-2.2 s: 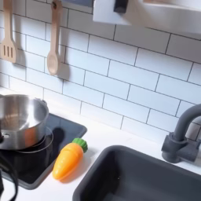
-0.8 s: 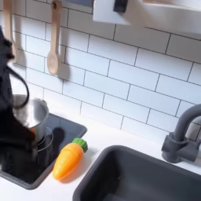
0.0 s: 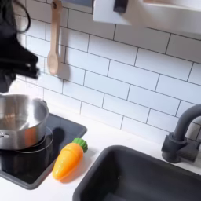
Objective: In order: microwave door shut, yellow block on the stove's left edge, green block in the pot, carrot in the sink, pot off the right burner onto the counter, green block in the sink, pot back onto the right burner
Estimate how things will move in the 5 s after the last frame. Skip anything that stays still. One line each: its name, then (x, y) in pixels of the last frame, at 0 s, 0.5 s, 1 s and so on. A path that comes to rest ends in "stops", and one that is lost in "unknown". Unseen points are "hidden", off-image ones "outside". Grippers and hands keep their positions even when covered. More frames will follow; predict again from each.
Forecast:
gripper: (1, 81) (1, 48) outside (0, 2) outside outside outside outside outside outside outside

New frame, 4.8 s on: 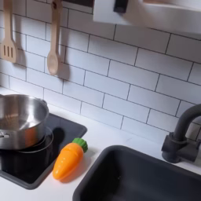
white microwave door: (148, 13) (148, 13) (148, 13) (148, 13) (148, 13) (148, 13) (148, 13) (148, 13) (149, 12) (151, 10) (155, 9)
gripper: outside outside (15, 5) (17, 24) (40, 54) (87, 90) (132, 107) (149, 97) (145, 81) (148, 68) (148, 60)

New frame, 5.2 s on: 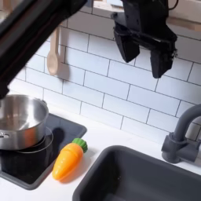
gripper: (149, 59) (146, 64) (137, 66) (95, 71) (53, 65) (11, 56) outside outside outside stops

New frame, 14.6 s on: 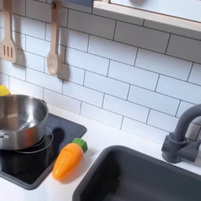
green block: hidden hidden hidden hidden hidden hidden hidden hidden hidden (1, 76) (2, 93)

